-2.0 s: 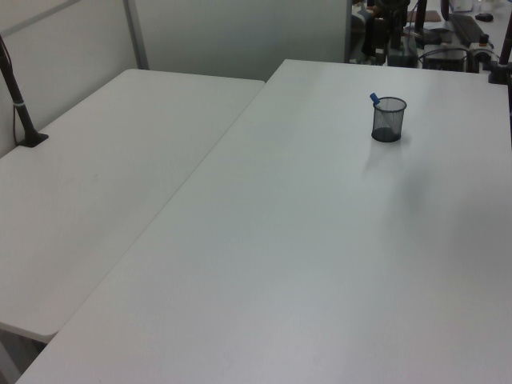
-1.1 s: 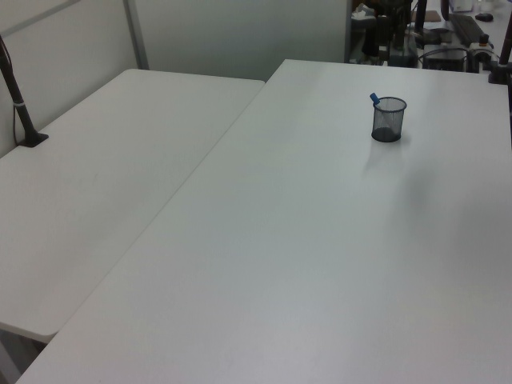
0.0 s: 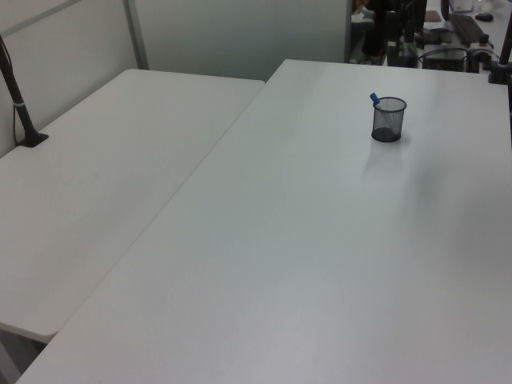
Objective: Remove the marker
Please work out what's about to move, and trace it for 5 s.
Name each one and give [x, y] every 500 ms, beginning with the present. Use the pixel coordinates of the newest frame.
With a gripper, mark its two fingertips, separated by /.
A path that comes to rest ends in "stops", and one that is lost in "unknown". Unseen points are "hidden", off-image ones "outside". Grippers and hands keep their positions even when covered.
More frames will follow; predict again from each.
gripper: [408, 43]/[394, 56] [409, 42]/[395, 55] [412, 37]/[398, 48] [398, 40]/[384, 51] [395, 48]/[383, 59] [381, 76]/[372, 86] [370, 90]/[364, 100] [372, 88]/[368, 97] [373, 89]/[370, 98] [374, 95]/[372, 102] [374, 98]/[373, 101]

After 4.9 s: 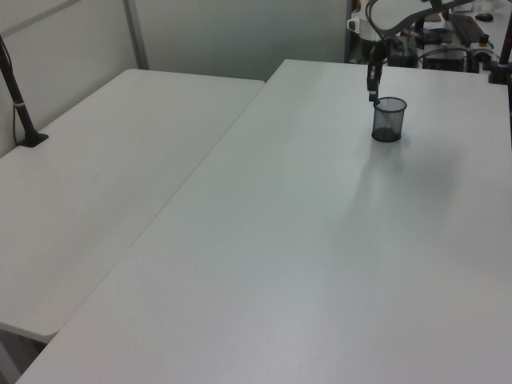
white marker with blue cap: [385, 114] [390, 110] [388, 87] [404, 85] [420, 123] [426, 153] [425, 160] [419, 158] [415, 155] stops
gripper: [374, 98]/[373, 101] [378, 93]/[378, 96] [381, 69]/[380, 72] [390, 51]/[389, 52] [398, 107]/[399, 109] [402, 152]/[404, 155] [405, 153]/[407, 156] [392, 155]/[395, 165] [385, 108]/[385, 125] [414, 34]/[406, 47] [417, 37]/[408, 49]

